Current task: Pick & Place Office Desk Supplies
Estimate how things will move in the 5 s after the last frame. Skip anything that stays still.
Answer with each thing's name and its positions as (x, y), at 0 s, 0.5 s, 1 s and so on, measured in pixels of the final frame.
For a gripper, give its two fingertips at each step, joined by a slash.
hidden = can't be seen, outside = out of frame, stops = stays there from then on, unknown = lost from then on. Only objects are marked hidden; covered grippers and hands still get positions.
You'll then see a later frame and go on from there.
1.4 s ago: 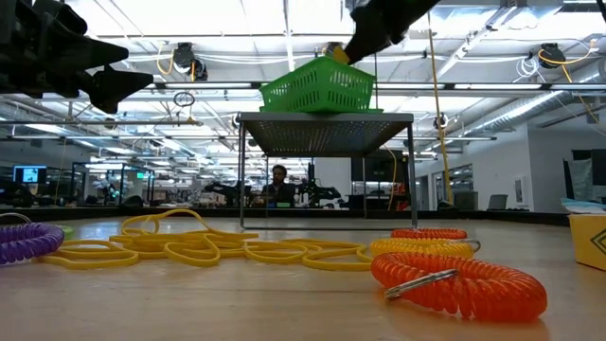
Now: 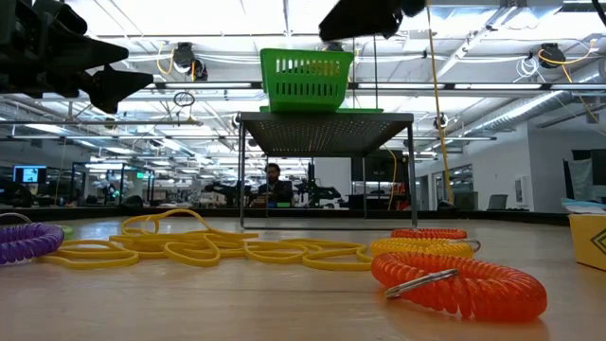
green plastic basket: (306, 81) (306, 82) (307, 82) (308, 82) (308, 82) (308, 83) (312, 87) (316, 89) (320, 91) stops
robot's right gripper: (326, 29)/(327, 36) (344, 45)/(347, 46) (355, 58)/(358, 57) (350, 36)/(354, 35) (268, 13)/(273, 18) (296, 69)/(296, 69) (293, 57)/(294, 57) (305, 77)/(305, 77) (341, 68)/(341, 68) (335, 65)/(335, 65) (267, 45)/(267, 45)

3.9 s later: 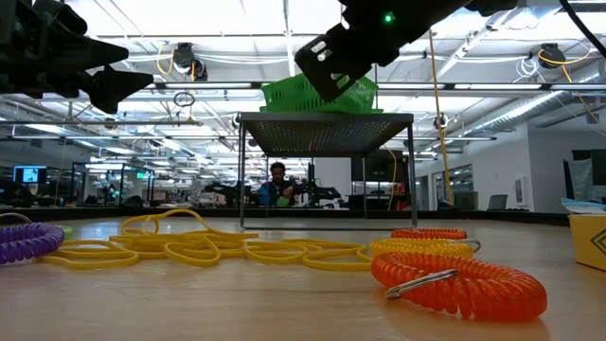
green plastic basket: (320, 91) (321, 91) (323, 92) (328, 94) (335, 97) stops
robot's right gripper: (336, 69)/(336, 69) (338, 65)/(338, 65) (273, 55)/(273, 55) (328, 65)/(328, 65) (374, 86)/(374, 86) (372, 35)/(375, 37) outside/(361, 7) outside/(442, 8) outside outside outside

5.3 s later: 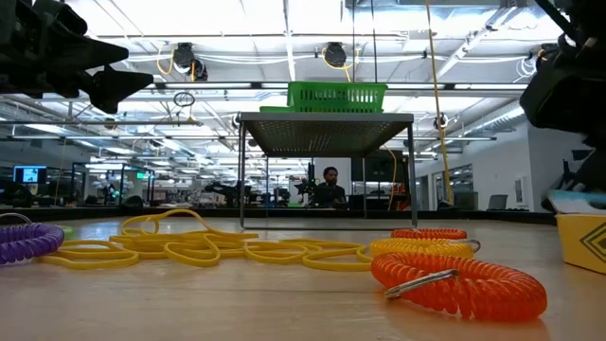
small yellow box: (587, 236) (573, 187) (466, 96) (370, 20) (330, 23) (351, 34) (350, 55) (348, 73) (348, 74) (350, 79) (352, 83)
robot's right gripper: outside outside outside outside outside (363, 20)/(363, 20) (363, 32)/(363, 32) (361, 54)/(361, 54) (358, 51)/(358, 51) (351, 57)/(353, 57) (350, 58)/(352, 59)

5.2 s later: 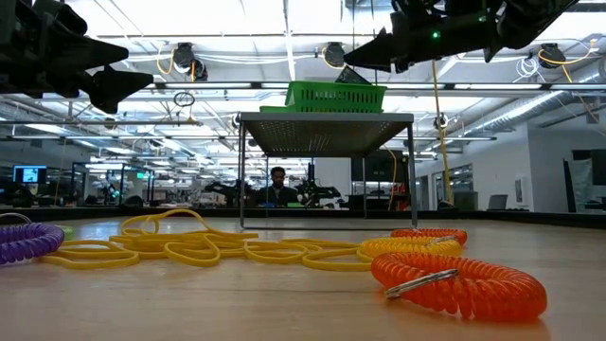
orange coil keychain: (429, 235) (429, 235) (429, 235) (429, 235) (429, 235) (429, 235) (429, 235) (428, 233) (426, 232) (416, 185) (396, 61)
robot's right gripper: (348, 57)/(350, 60) (350, 70)/(352, 72) (333, 61)/(334, 63) (332, 69)/(333, 72) outside outside/(432, 5) (438, 135)/(420, 146) (441, 194)/(421, 199) (435, 247)/(423, 243) (425, 229)/(423, 229) (391, 55)/(390, 58)

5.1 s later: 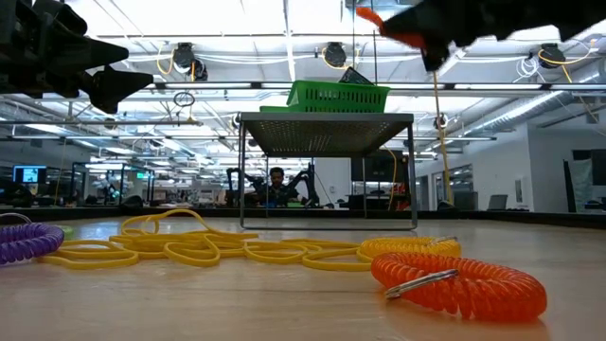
robot's left gripper: (153, 78)/(129, 55) (153, 78)/(129, 54) (153, 78)/(129, 54) (153, 78)/(129, 55) (153, 78)/(129, 54) (153, 78)/(129, 55) (153, 68)/(128, 41) (152, 51)/(127, 15) (155, 52)/(132, 6) (88, 187)/(79, 161) (35, 246)/(35, 237)
robot's right gripper: (382, 27)/(381, 29) (353, 37)/(354, 38) (346, 96)/(347, 97) (345, 98)/(350, 101) (351, 86)/(357, 91) (405, 52)/(407, 58) (432, 47)/(427, 54) (454, 39)/(452, 41) (453, 38)/(452, 39) (453, 40)/(452, 41) (449, 52)/(448, 53)

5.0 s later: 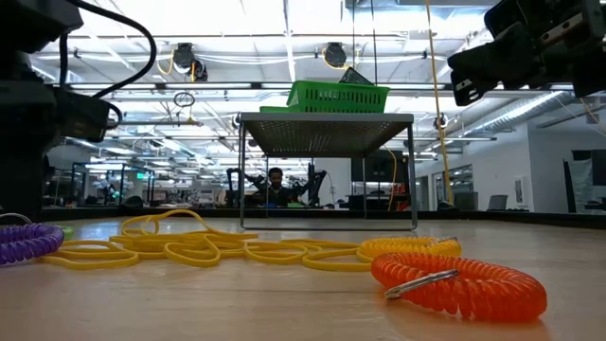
light green coil keychain: (40, 234) (56, 234) (72, 233) (107, 198) (159, 140) (210, 83) (288, 49) (372, 21) (388, 20) (385, 23) (381, 48)
robot's left gripper: (34, 246)/(34, 237) (78, 228)/(61, 227) (95, 241)/(84, 247) (101, 238)/(97, 240) (136, 202)/(136, 202) (214, 71)/(214, 71) (297, 19)/(297, 19) outside (380, 1)/(381, 1) outside outside
robot's right gripper: (449, 51)/(448, 52) (448, 53)/(448, 54) (442, 64)/(441, 64) (442, 64)/(442, 64) (442, 62)/(441, 62) (437, 38)/(437, 39) (425, 20)/(420, 27) outside/(386, 23) (384, 11)/(376, 23) (381, 27)/(379, 28) (375, 50)/(374, 51)

